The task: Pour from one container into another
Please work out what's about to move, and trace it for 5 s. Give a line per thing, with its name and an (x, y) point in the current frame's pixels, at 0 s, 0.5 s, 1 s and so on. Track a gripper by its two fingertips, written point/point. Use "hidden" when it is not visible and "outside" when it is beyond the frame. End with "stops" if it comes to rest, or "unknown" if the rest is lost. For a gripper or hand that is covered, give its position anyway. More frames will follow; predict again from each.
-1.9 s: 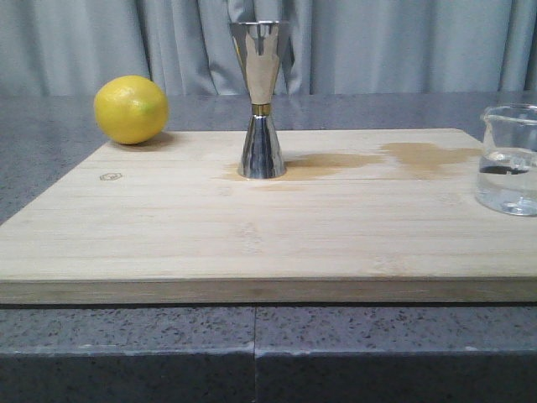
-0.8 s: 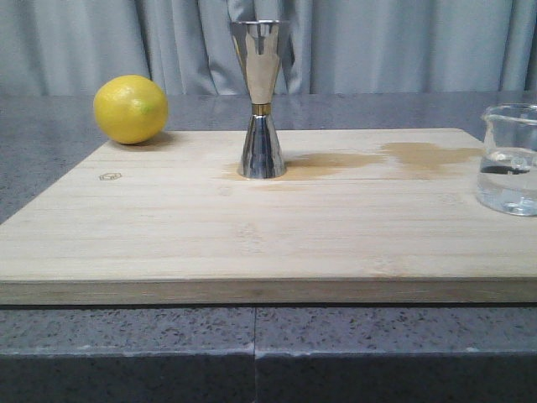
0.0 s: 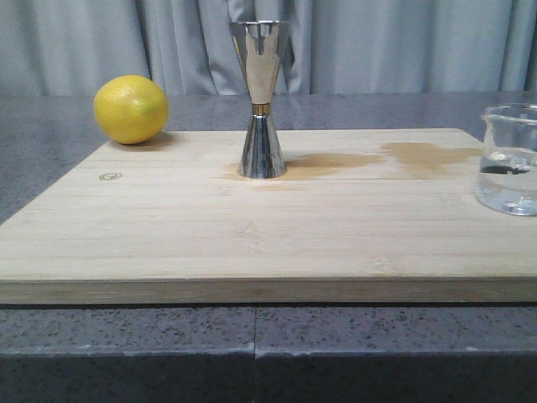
robot's left gripper: outside outside outside outside outside outside outside (77, 12)/(86, 2) (126, 61)/(131, 55) (194, 89)/(202, 90) (256, 110)/(266, 114)

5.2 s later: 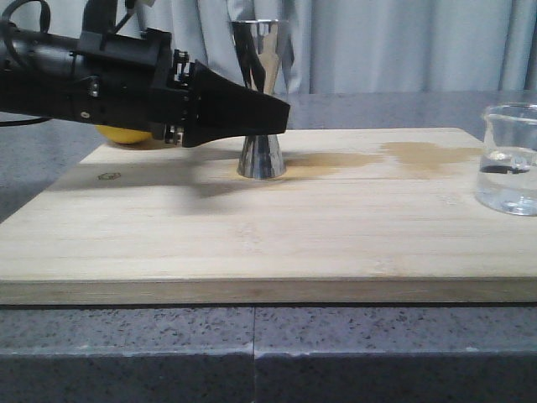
small glass beaker: (514, 160) (514, 160) (514, 160) (514, 160) (514, 160) (514, 160) (514, 160) (514, 160) (514, 160) (512, 157) (501, 136)
robot's left gripper: (278, 112)/(289, 117) (286, 102)/(298, 108) (287, 115)/(297, 120) (290, 114)/(294, 116) stops
robot's right gripper: outside outside outside outside outside outside outside outside outside (482, 149)/outside (461, 175)/(525, 156)

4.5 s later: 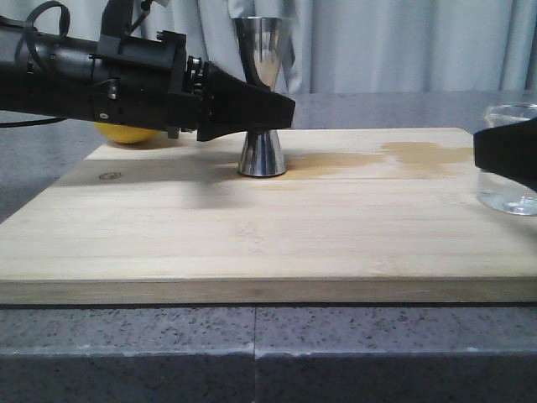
steel jigger: (262, 97) (262, 97) (262, 97) (262, 97) (262, 97) (262, 97) (264, 96) (287, 90) (291, 77) stops
small glass beaker: (514, 160) (502, 138) (490, 117) (475, 92) (421, 41) (375, 0) (359, 0) (358, 0) (361, 0) hidden hidden
robot's left gripper: (291, 113)/(294, 115) (291, 112)/(294, 115) (291, 112)/(294, 115) (291, 112)/(294, 115) (291, 112)/(295, 115) (291, 112)/(295, 115) (291, 112)/(295, 115) (318, 102)/(323, 105) (322, 89)/(326, 92) stops
robot's right gripper: (485, 148)/outside (461, 174)/(526, 155) (470, 169)/(513, 157) (429, 104)/(470, 95) (372, 37)/(408, 23) (345, 7)/outside outside (331, 11)/outside (337, 16)/outside (325, 15)/outside (329, 12)/outside

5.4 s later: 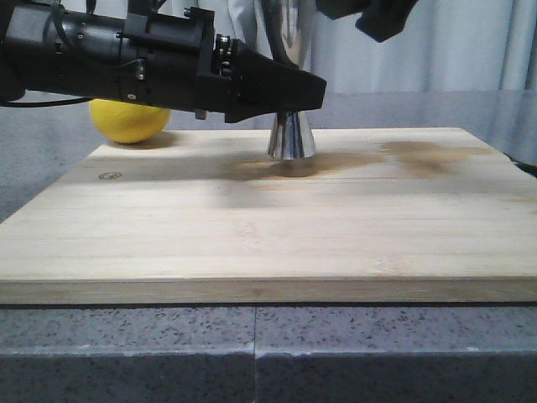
small glass beaker: hidden hidden hidden hidden hidden hidden hidden hidden (419, 47) (449, 98) (442, 124)
robot's right gripper: (324, 3)/outside (325, 0)/outside outside outside outside outside outside (329, 9)/outside (384, 70)/(418, 58) (412, 106)/(450, 100) (403, 136)/(439, 130)

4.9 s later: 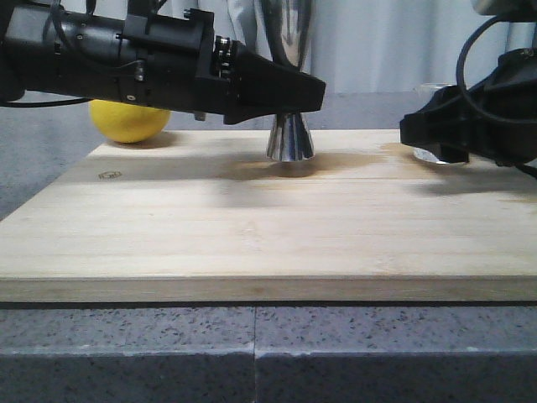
steel jigger: (289, 80) (289, 80) (289, 80) (285, 79) (274, 85) (269, 89) (268, 91) (268, 94) stops
robot's left gripper: (322, 91)/(326, 94) (322, 91)/(326, 94) (322, 91)/(326, 94) (322, 91)/(326, 94) (299, 99)/(303, 102) (299, 99)/(303, 103) (299, 103)/(302, 108) (299, 104)/(302, 109) (295, 100)/(306, 113) (278, 111)/(291, 124) (219, 86)/(228, 96)
robot's right gripper: (404, 136)/(440, 131) (392, 141)/(451, 131) (425, 38)/(492, 28) outside outside outside outside outside outside outside outside

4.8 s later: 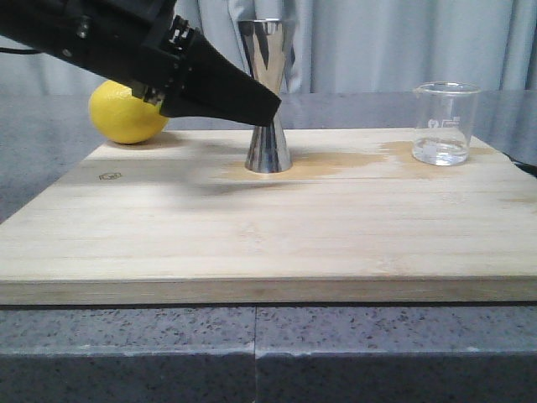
robot's left gripper: (262, 95)/(273, 107) (104, 55)/(117, 65) outside stops

